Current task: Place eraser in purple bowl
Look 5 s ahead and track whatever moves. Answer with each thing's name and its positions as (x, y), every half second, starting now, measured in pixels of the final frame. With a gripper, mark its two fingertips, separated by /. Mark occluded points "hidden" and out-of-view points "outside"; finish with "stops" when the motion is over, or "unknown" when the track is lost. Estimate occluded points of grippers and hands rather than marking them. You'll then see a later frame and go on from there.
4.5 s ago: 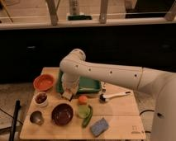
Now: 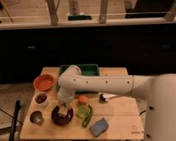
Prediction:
rectangular wooden eraser: (64, 109) (63, 110) (63, 110) (62, 114) stops
robot's right gripper: (63, 109)/(62, 108) (68, 111)/(57, 108) (73, 112)/(53, 107) (73, 113)/(53, 106) (73, 113)/(53, 106) (72, 112)/(52, 106) (73, 111)/(53, 105) (73, 109)/(53, 104) stops

